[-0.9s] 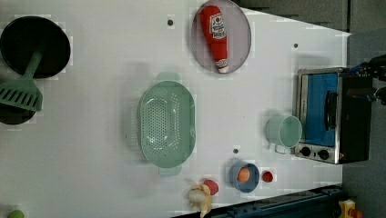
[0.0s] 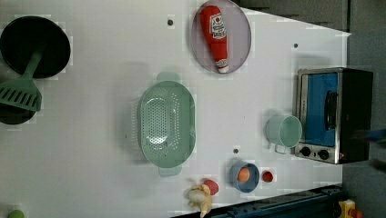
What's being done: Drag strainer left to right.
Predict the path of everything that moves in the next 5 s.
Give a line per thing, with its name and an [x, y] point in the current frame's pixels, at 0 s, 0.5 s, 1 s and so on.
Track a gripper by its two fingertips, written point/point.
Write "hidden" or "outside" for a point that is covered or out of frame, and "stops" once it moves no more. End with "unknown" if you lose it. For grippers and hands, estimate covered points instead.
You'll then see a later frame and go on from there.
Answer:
green oval strainer: [167, 124] [167, 124] [167, 124] [167, 124] [167, 124] [167, 124] [177, 125] [194, 124] [213, 122] [231, 120] [250, 120]
black two-finger gripper: [351, 136]/[368, 163] [255, 133]/[273, 161] [188, 131]/[205, 159] [165, 130]/[176, 159] [161, 122]/[167, 151] [170, 112]/[173, 141] [184, 113]/[186, 140] [201, 112]/[202, 139] [218, 111]/[219, 137] [235, 109]/[236, 134] [253, 109]/[253, 134]

